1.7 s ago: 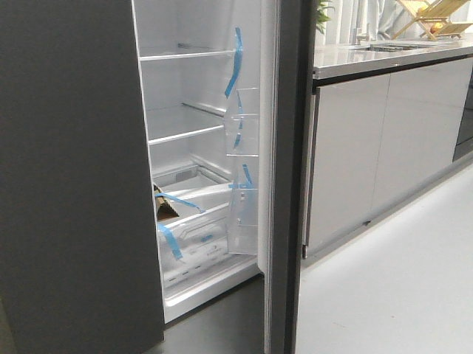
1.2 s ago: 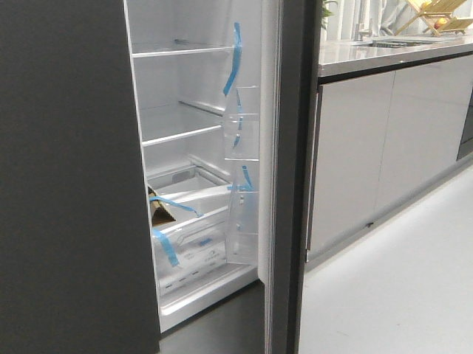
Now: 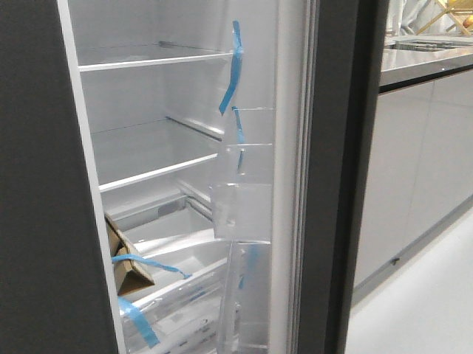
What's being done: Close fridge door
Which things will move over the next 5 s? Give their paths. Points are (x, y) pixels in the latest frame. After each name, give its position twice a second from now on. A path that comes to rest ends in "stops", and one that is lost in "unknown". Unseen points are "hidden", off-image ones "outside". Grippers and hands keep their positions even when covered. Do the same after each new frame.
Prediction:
dark gray fridge door: (307, 177) (336, 177) (350, 180) (353, 183) (353, 183) (353, 183) (353, 183) (353, 183) (354, 183) (355, 183) (350, 182)

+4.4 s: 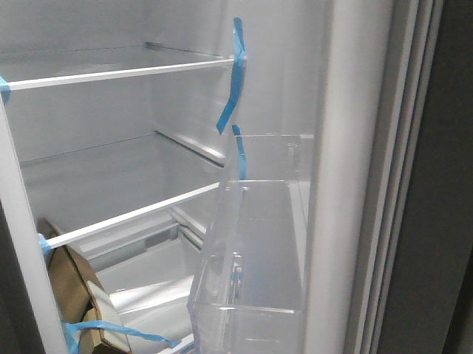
dark gray fridge door: (355, 183) (356, 183) (330, 181) (295, 179) (269, 178) (237, 176) (210, 174) (186, 173) (175, 173) stops

